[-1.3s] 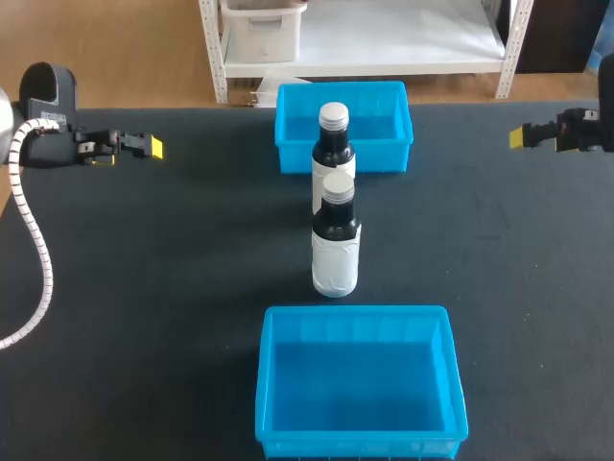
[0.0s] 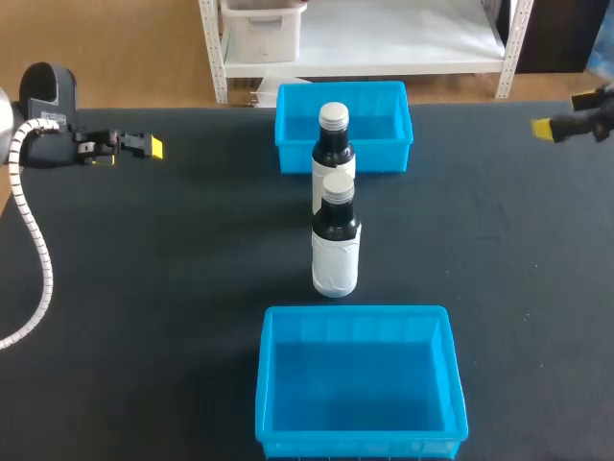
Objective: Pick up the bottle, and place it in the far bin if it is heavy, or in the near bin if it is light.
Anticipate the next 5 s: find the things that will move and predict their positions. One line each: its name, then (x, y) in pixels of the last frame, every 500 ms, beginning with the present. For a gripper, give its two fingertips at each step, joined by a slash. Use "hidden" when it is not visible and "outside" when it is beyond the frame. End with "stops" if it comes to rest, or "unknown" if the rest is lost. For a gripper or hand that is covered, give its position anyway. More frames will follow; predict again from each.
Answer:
robot's right gripper: (537, 130)/(573, 105) (545, 141)/(569, 98) (514, 165)/(518, 116) (479, 181)/(471, 137) (453, 205)/(445, 159) (415, 218)/(407, 171) (379, 222)/(371, 177) (351, 229)/(346, 184) (331, 231)/(328, 187) (327, 233)/(326, 189) (325, 231)/(324, 188)

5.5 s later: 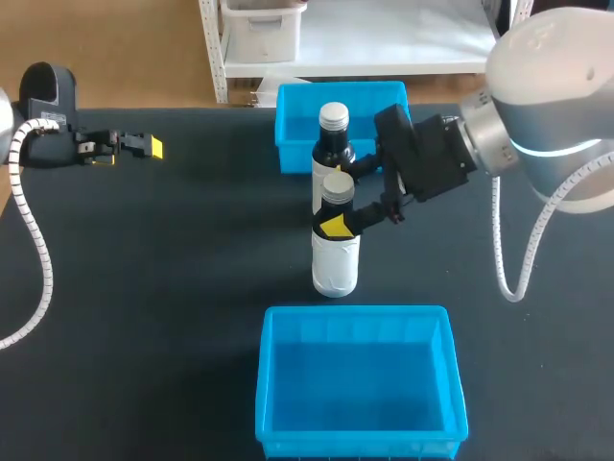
dark bottle with white label: (336, 236) (336, 236) (337, 235) (340, 227) (361, 218) (409, 207) (465, 189) (496, 157) (477, 125) (438, 99) (399, 72)
robot's right gripper: (324, 228)/(324, 190) (325, 223)/(324, 198) (325, 221)/(324, 200) (325, 221)/(324, 200) (342, 195)/(341, 174) (391, 185)/(391, 165) (456, 172)/(456, 151) (498, 138)/(496, 118) (475, 96)/(475, 77) (428, 61)/(431, 43) (389, 47)/(392, 30)

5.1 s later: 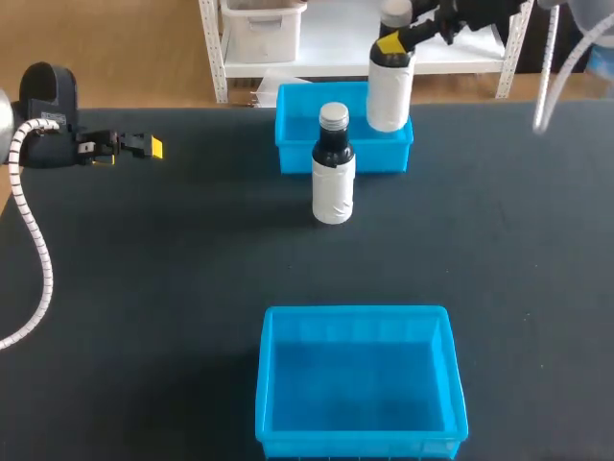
dark bottle with white label: (391, 67) (366, 66) (342, 69) (324, 77) (315, 86) (314, 91) stops
robot's right gripper: (381, 46)/(384, 28) (354, 44)/(357, 27) (330, 48)/(332, 33) (310, 56)/(314, 41) (302, 63)/(306, 49) (300, 72)/(306, 57) (300, 76)/(306, 62) (299, 78)/(305, 64) (297, 82)/(307, 60) (322, 81)/(334, 53) (366, 73)/(374, 46)

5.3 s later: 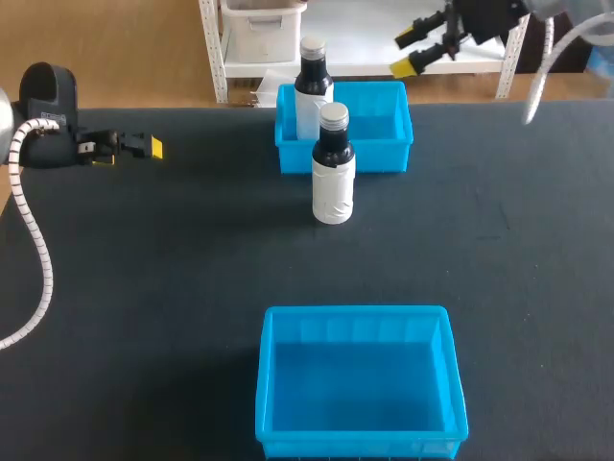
robot's right gripper: (393, 72)/(398, 46) (425, 96)/(423, 68) (411, 131)/(411, 97) (382, 144)/(392, 105) (369, 148)/(375, 111) (349, 151)/(351, 114) (336, 154)/(338, 119) (325, 156)/(325, 121) (325, 155)/(325, 122) (322, 151)/(322, 129) (321, 149)/(321, 133)

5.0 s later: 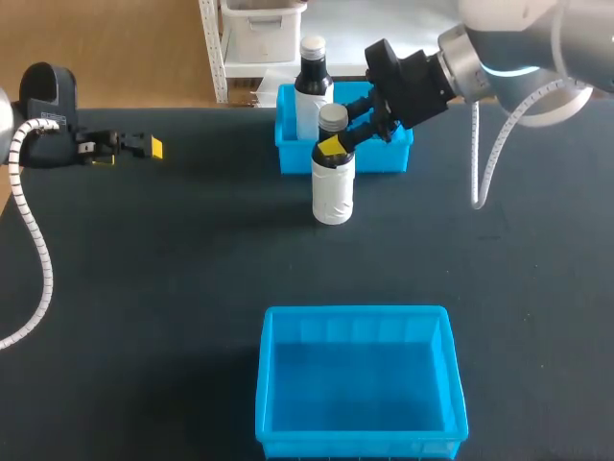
dark bottle with white label: (333, 167) (348, 153) (364, 139) (382, 123) (402, 105) (416, 86) (403, 67) (387, 67) (376, 72) (371, 80) (369, 86)
robot's right gripper: (321, 149)/(321, 133) (324, 142)/(324, 126) (347, 119)/(347, 102) (379, 107)/(381, 89) (399, 93)/(402, 75) (405, 62)/(408, 44) (391, 47)/(395, 30) (373, 44)/(376, 28) (364, 51)/(367, 36) (358, 58)/(361, 44) (356, 67)/(359, 53)

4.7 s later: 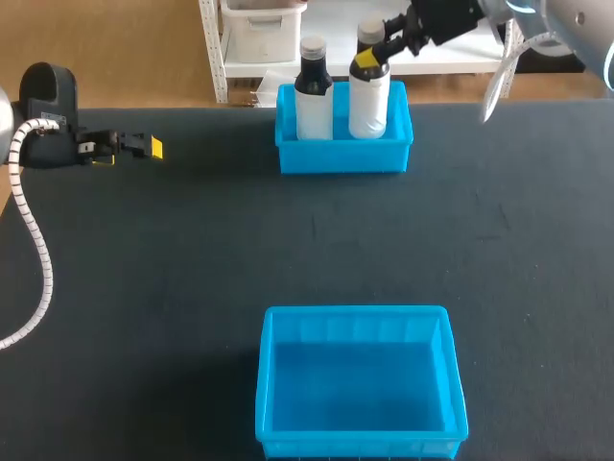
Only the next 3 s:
dark bottle with white label: (369, 83) (368, 89) (366, 93) stops
robot's right gripper: (358, 61)/(360, 47) (356, 69)/(359, 55) (356, 73)/(359, 59) (356, 75)/(359, 61) (356, 77)/(360, 61) (358, 82)/(365, 53) (391, 69)/(397, 41)

